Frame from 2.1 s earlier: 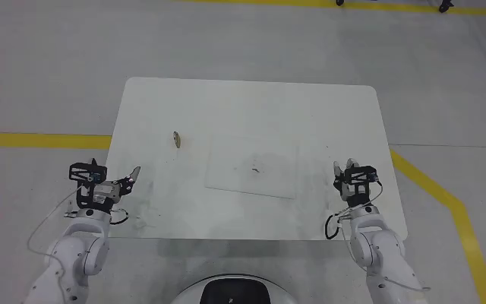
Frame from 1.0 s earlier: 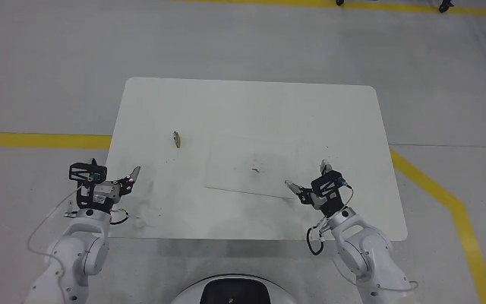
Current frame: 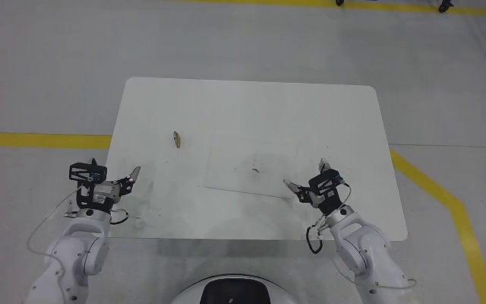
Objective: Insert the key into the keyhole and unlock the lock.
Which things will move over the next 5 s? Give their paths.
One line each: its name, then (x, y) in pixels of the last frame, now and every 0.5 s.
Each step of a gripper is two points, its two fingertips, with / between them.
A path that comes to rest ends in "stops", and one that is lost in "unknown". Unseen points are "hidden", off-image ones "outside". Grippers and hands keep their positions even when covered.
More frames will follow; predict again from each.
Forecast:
small silver key: (256, 170) (256, 170) hidden hidden (289, 153) (300, 158) (302, 159) (302, 159) (302, 159) (258, 167) (243, 171)
robot's left gripper: (90, 161)/(142, 169) (90, 161)/(142, 169) (90, 161)/(142, 169) (90, 161)/(142, 169) (90, 161)/(142, 169) (90, 161)/(142, 169) (90, 161)/(142, 169) (137, 166)/(171, 179) (170, 184)/(189, 209) (205, 180)/(190, 194) (218, 179)/(203, 183)
robot's right gripper: (283, 182)/(323, 160) (250, 185)/(280, 154) (248, 176)/(258, 163) (258, 164)/(258, 163) (278, 147)/(279, 147) (303, 153)/(303, 153) (303, 153)/(303, 153) (303, 153)/(303, 153) (303, 153)/(303, 153) (254, 162)/(255, 161) (242, 164)/(242, 164)

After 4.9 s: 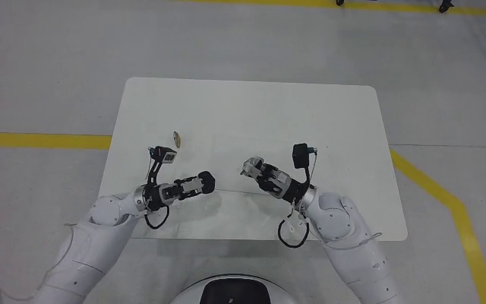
small silver key: (245, 171) (238, 169) (235, 171) (234, 169) (236, 171) (237, 174) (236, 172) (233, 167) (232, 166) (233, 169) (232, 170)
robot's left gripper: (214, 180)/(199, 184) (227, 174)/(217, 180) (228, 169)/(223, 171) (230, 170)/(228, 174) (235, 173)/(234, 175) (237, 175)/(237, 176) (235, 172)/(235, 172) (231, 166)/(231, 166) (227, 162)/(225, 163) (230, 165)/(228, 166) (229, 166)/(229, 166)
robot's right gripper: (244, 164)/(244, 164) (238, 163)/(238, 162) (236, 164)/(236, 164) (236, 161)/(236, 161) (237, 163)/(237, 163) (237, 165)/(237, 165) (239, 165)/(239, 165) (238, 165)/(238, 165) (236, 166)/(236, 166) (232, 170)/(233, 170) (231, 172)/(232, 172)

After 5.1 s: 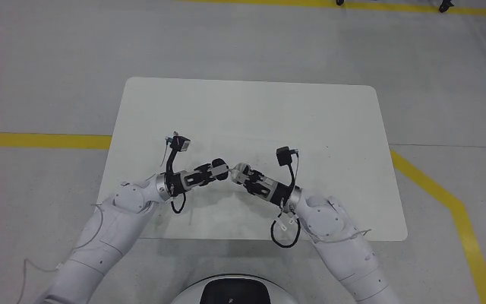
small silver key: (232, 170) (232, 169) (232, 169) (231, 168) (238, 160) (264, 150) stops
robot's left gripper: (228, 166)/(228, 166) (228, 165)/(227, 165) (228, 164)/(228, 165) (228, 163)/(228, 163) (224, 159)/(219, 163) (178, 155)/(186, 177) (147, 126)/(178, 136) (153, 131)/(184, 134) (162, 135)/(188, 139) (171, 132)/(184, 134) (182, 136)/(182, 136)
robot's right gripper: (231, 172)/(233, 171) (235, 170)/(235, 170) (233, 168)/(234, 168) (232, 168)/(232, 168) (237, 163)/(237, 162) (269, 153)/(269, 153) stops

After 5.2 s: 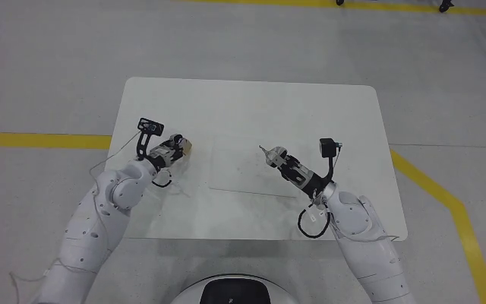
small silver key: (264, 150) (264, 150) (264, 150) (264, 150) (264, 150) (264, 150) (264, 150) (264, 150) (264, 143) (263, 135) (263, 128)
brass padlock: (185, 147) (187, 152) (189, 157) (191, 163) (191, 163) (190, 163) (192, 171) (191, 149) (204, 140) (216, 131) (229, 122)
robot's left gripper: (185, 139)/(186, 139) (195, 152)/(195, 153) (193, 152)/(198, 157) (191, 156)/(193, 158) (189, 155)/(195, 161) (186, 157)/(192, 163) (192, 164)/(192, 164) (189, 141)/(189, 141) (205, 151)/(205, 151) (220, 116)/(220, 115) (235, 115)/(234, 115)
robot's right gripper: (269, 153)/(269, 153) (269, 153)/(269, 153) (269, 153)/(269, 153) (269, 153)/(269, 153) (269, 153)/(269, 153) (269, 153)/(269, 153) (269, 153)/(269, 153) (269, 153)/(269, 153) (270, 151)/(270, 151) (267, 130)/(267, 130) (267, 129)/(267, 129)

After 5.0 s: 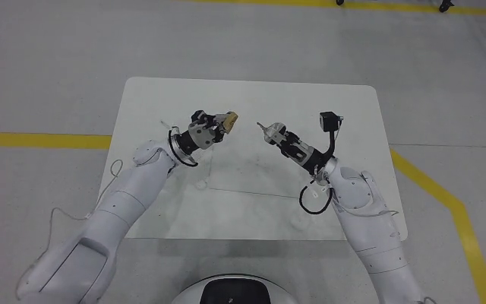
small silver key: (263, 128) (285, 100) (294, 100) (291, 115) (289, 119) (290, 120) (289, 127) stops
brass padlock: (229, 122) (238, 126) (251, 107) (261, 104) (264, 105) (268, 108) (272, 111) (276, 115) stops
robot's left gripper: (235, 115)/(234, 115) (245, 119)/(245, 119) (258, 100)/(258, 100) (266, 96)/(266, 95) (268, 97)/(268, 96) (273, 101)/(272, 101) (276, 104)/(276, 103) (281, 108)/(281, 108) stops
robot's right gripper: (267, 129)/(267, 129) (289, 103)/(289, 102) (298, 103)/(298, 102) (295, 118)/(295, 118) (293, 121)/(293, 121) (294, 120)/(294, 120) (293, 130)/(293, 130) stops

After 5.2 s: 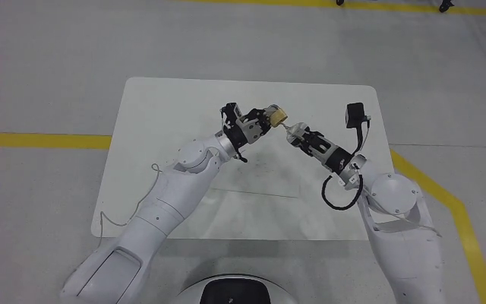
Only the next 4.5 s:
robot's right gripper: (290, 128)/(290, 128) (291, 127)/(291, 127) (292, 128)/(292, 128) (289, 130)/(289, 130) (292, 129)/(292, 129) (290, 128)/(290, 128) (291, 126)/(291, 126) (288, 122)/(288, 123) (291, 112)/(301, 132) (310, 104)/(300, 131)

